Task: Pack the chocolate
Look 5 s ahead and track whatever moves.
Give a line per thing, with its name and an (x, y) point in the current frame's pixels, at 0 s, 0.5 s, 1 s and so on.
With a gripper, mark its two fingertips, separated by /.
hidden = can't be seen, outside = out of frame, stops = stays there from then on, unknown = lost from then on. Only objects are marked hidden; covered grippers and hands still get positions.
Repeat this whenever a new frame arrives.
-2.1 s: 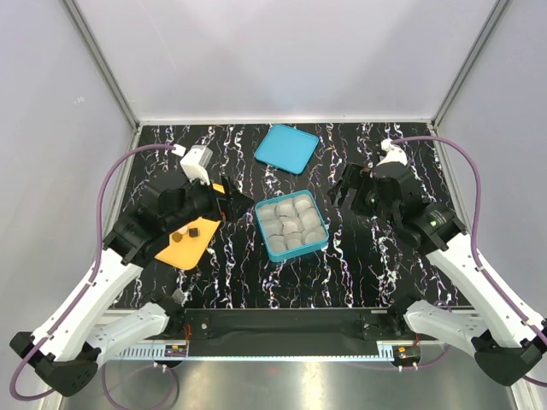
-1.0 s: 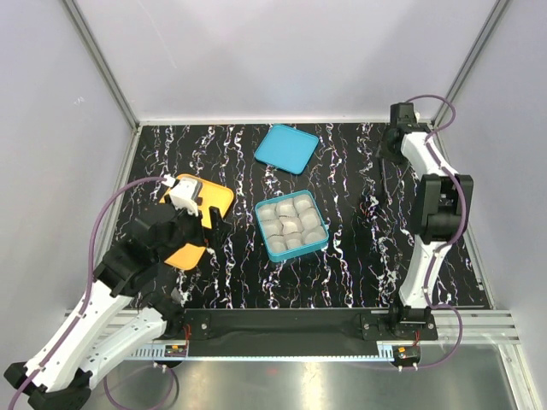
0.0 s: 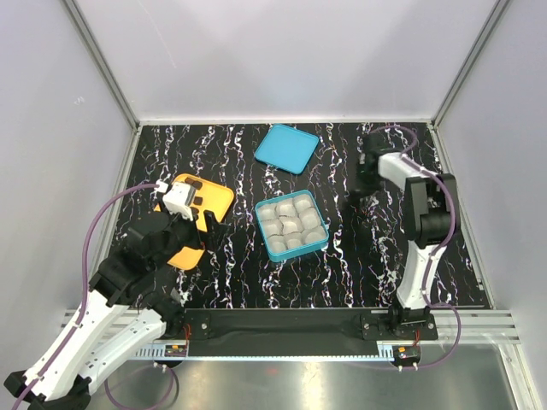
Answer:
metal tongs: (366, 201) (362, 219) (362, 225) (363, 224) (364, 222) (362, 220) (363, 220) (373, 184) (344, 179) (280, 187) (236, 215)
robot's left gripper: (198, 216)/(227, 225) (201, 217)/(229, 227) (202, 218)/(230, 227) (202, 219)/(230, 228) (204, 218)/(232, 228) (204, 218)/(232, 228) (204, 218)/(232, 229) (205, 219)/(232, 229) (204, 218)/(232, 228) (184, 214)/(214, 219) (174, 188)/(206, 190)
robot's right gripper: (359, 196)/(359, 196) (353, 226)/(353, 226) (347, 215)/(374, 219) (354, 219)/(380, 226) (355, 218)/(381, 224) (357, 215)/(382, 219) (359, 216)/(377, 218) (367, 185)/(384, 189) (350, 184)/(366, 186) (269, 189)/(281, 185) (229, 222)/(238, 213)

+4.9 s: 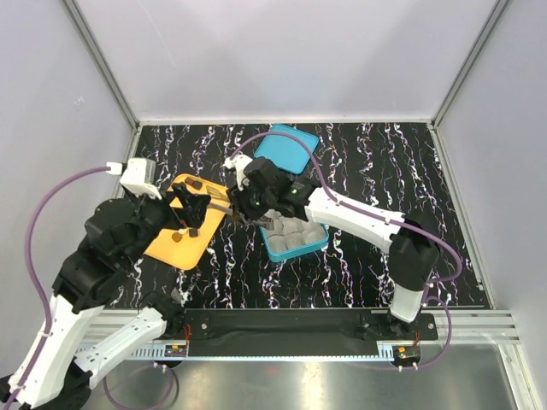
metal tongs: (239, 210) (226, 230) (223, 237) (225, 239) (226, 238) (239, 231) (289, 212) (320, 221) (320, 223) (320, 222) (296, 212)
dark square chocolate: (193, 232) (193, 232) (194, 231) (195, 227) (196, 226) (210, 215) (265, 189) (304, 199) (302, 203) stops
robot's left gripper: (177, 193)/(209, 195) (167, 191)/(199, 193) (165, 192)/(197, 194) (165, 193)/(197, 194) (165, 195)/(198, 196) (168, 197)/(201, 198) (173, 199)/(205, 200) (185, 207)/(216, 208) stops
robot's right gripper: (234, 218)/(244, 210) (221, 240)/(229, 230) (221, 249)/(228, 239) (226, 248)/(233, 238) (228, 244)/(233, 239) (229, 234)/(233, 229) (291, 216)/(297, 214) (320, 223)/(327, 221) (319, 224)/(326, 222) (318, 224)/(327, 221) (299, 210)/(308, 208)

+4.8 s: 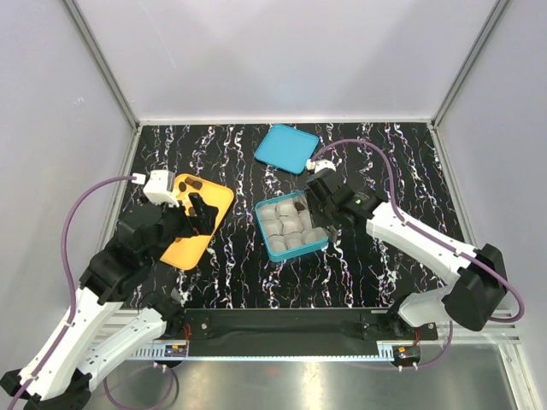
metal tongs: (317, 217) (264, 204) (231, 226) (218, 234) (212, 237) (215, 234) (227, 228) (264, 220) (306, 220) (307, 222) (303, 217)
white chocolate: hidden (182, 230) (182, 230) (182, 230) (182, 229) (185, 224) (198, 214) (238, 200) (287, 199) (290, 206) (291, 209)
robot's left gripper: (185, 207)/(216, 207) (178, 198)/(210, 198) (157, 187)/(190, 184) (153, 188)/(187, 185) (150, 189)/(184, 185) (150, 189)/(183, 185) (152, 191)/(186, 187) (156, 194)/(189, 191) stops
robot's right gripper: (313, 218)/(322, 216) (261, 211)/(270, 207) (225, 239)/(233, 231) (221, 249)/(228, 240) (212, 244)/(219, 235) (216, 245)/(222, 238) (216, 230)/(221, 224) (276, 220)/(283, 215) (304, 222)/(311, 219) stops

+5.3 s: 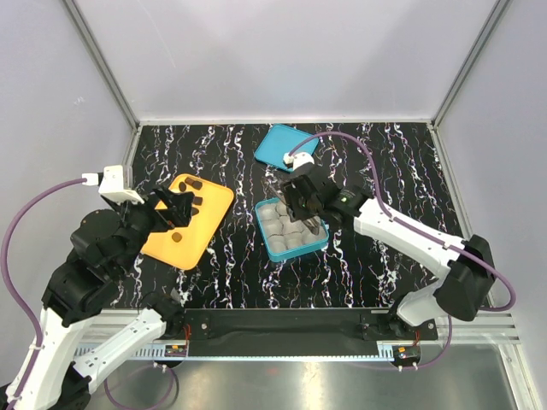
metal tongs: (296, 207) (232, 224) (206, 243) (205, 248) (212, 247) (239, 232) (281, 221) (287, 224) (287, 221) (273, 209) (240, 210)
round caramel chocolate: (177, 237) (177, 237) (177, 237) (178, 236) (183, 234) (211, 215) (259, 200) (267, 205) (270, 211) (270, 211) hidden
robot's left gripper: (159, 195)/(192, 192) (161, 194)/(194, 191) (159, 195)/(192, 192) (159, 195)/(192, 193) (160, 196)/(193, 193) (161, 195)/(194, 193) (165, 196)/(198, 194) (165, 196)/(198, 194) (166, 196)/(198, 194) (181, 197)/(213, 196) (180, 191)/(210, 187)
robot's right gripper: (289, 210)/(301, 206) (225, 238)/(234, 229) (205, 251)/(214, 240) (207, 257)/(214, 248) (214, 255)/(219, 249) (232, 234)/(237, 228) (283, 225)/(290, 221) (285, 228)/(292, 224) (286, 229)/(296, 225) (270, 210)/(280, 205) (233, 220)/(242, 213)

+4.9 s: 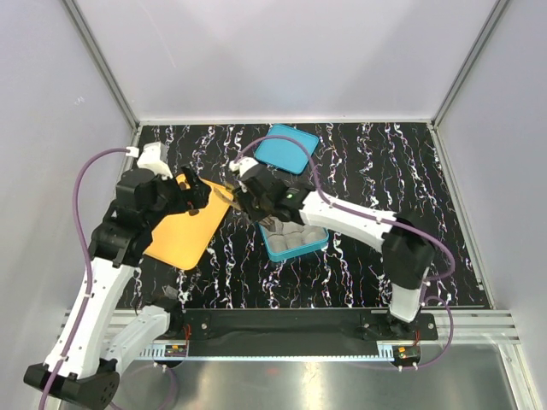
metal tongs: (244, 207) (227, 219) (223, 219) (223, 221) (250, 227) (282, 232) (302, 237) (299, 242) (294, 240) (275, 226) (240, 218)
dark square chocolate: hidden hidden hidden hidden hidden hidden (277, 209) (274, 220) (269, 230) (269, 230) hidden
robot's left gripper: (179, 191)/(209, 187) (178, 191)/(207, 187) (178, 191)/(208, 187) (179, 191)/(209, 188) (180, 191)/(209, 187) (187, 197)/(215, 193) (196, 209)/(223, 206) (195, 209)/(222, 207) (195, 209)/(222, 208) (196, 209)/(223, 208) (184, 190)/(213, 184)
robot's right gripper: (244, 215)/(253, 208) (226, 228)/(235, 220) (220, 226)/(229, 218) (223, 227)/(228, 222) (231, 221)/(237, 216) (281, 230)/(288, 227) (300, 242)/(307, 239) (295, 250)/(304, 247) (293, 251)/(304, 247) (271, 228)/(282, 223) (235, 226)/(245, 219)

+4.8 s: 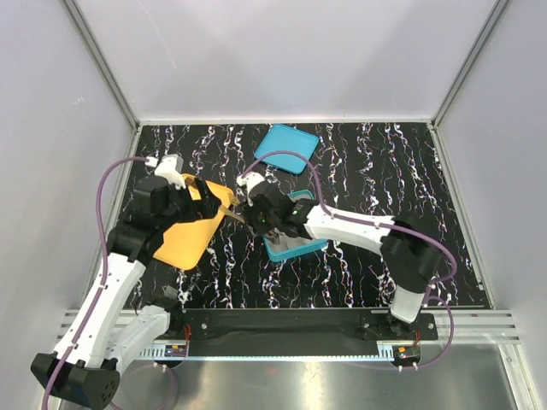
metal tongs: (250, 220) (218, 214) (210, 217) (210, 222) (220, 227) (236, 227) (277, 235) (307, 246) (309, 248) (305, 241) (273, 226)
dark oval chocolate: hidden (186, 205) (184, 205) (184, 205) (192, 209) (207, 206) (251, 207) (289, 216) (295, 225) hidden hidden
robot's left gripper: (191, 203)/(219, 200) (178, 179)/(207, 170) (175, 178)/(204, 167) (174, 178)/(203, 167) (174, 181)/(203, 170) (175, 183)/(203, 173) (176, 189)/(204, 179) (182, 199)/(209, 190) (181, 198)/(209, 188) (181, 198)/(209, 188) (178, 192)/(207, 182)
robot's right gripper: (247, 227)/(257, 220) (214, 221)/(223, 213) (211, 228)/(220, 220) (210, 229)/(217, 223) (225, 237)/(231, 231) (232, 232)/(238, 226) (278, 236)/(286, 232) (308, 251)/(316, 247) (308, 254)/(318, 251) (307, 252)/(319, 248) (274, 228)/(285, 222)

